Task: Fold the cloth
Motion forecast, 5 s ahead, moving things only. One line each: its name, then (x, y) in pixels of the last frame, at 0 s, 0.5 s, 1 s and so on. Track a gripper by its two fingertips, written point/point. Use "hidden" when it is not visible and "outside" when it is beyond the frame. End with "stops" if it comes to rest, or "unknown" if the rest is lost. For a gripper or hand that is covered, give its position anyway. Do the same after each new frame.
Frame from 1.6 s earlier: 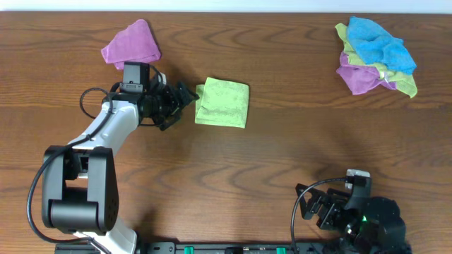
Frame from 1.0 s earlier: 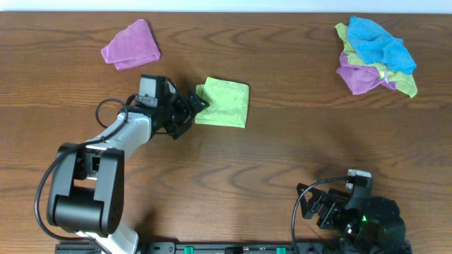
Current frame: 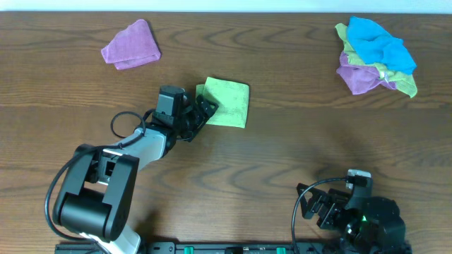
folded green cloth: (222, 103) (226, 101) (224, 91) (197, 45) (159, 21) (140, 22) (142, 30) (140, 34) (138, 36) stops
robot's left gripper: (202, 123)/(217, 106) (210, 109)/(219, 99) (219, 104)/(219, 104) (203, 45)/(203, 45) (148, 17)/(149, 17) (139, 22)/(139, 21) (137, 33)/(137, 33) (127, 41)/(130, 37) (112, 48)/(122, 33) (98, 51)/(108, 34) (79, 34)/(90, 15)

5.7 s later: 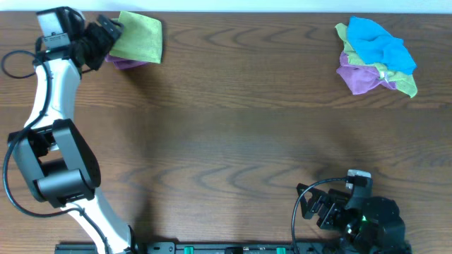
robot's left gripper: (110, 50)/(126, 29) (127, 60)/(146, 42) (139, 65)/(166, 55) (129, 84)/(162, 79) (117, 122)/(153, 121) (115, 162)/(150, 160) (109, 178)/(145, 175) (110, 184)/(146, 182) stops
robot's right gripper: (299, 186)/(328, 191) (299, 186)/(328, 191) (299, 186)/(328, 191) (299, 186)/(328, 191) (299, 186)/(328, 191) (299, 186)/(328, 191) (299, 186)/(328, 191) (299, 186)/(328, 191) (299, 186)/(328, 191) (300, 185)/(329, 190) (313, 171)/(348, 176)

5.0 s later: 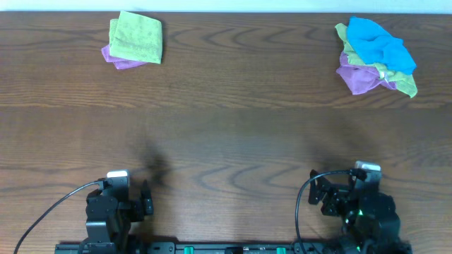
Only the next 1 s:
robot's right gripper: (313, 171)/(348, 176) (325, 174)/(362, 180) (319, 178)/(356, 180)

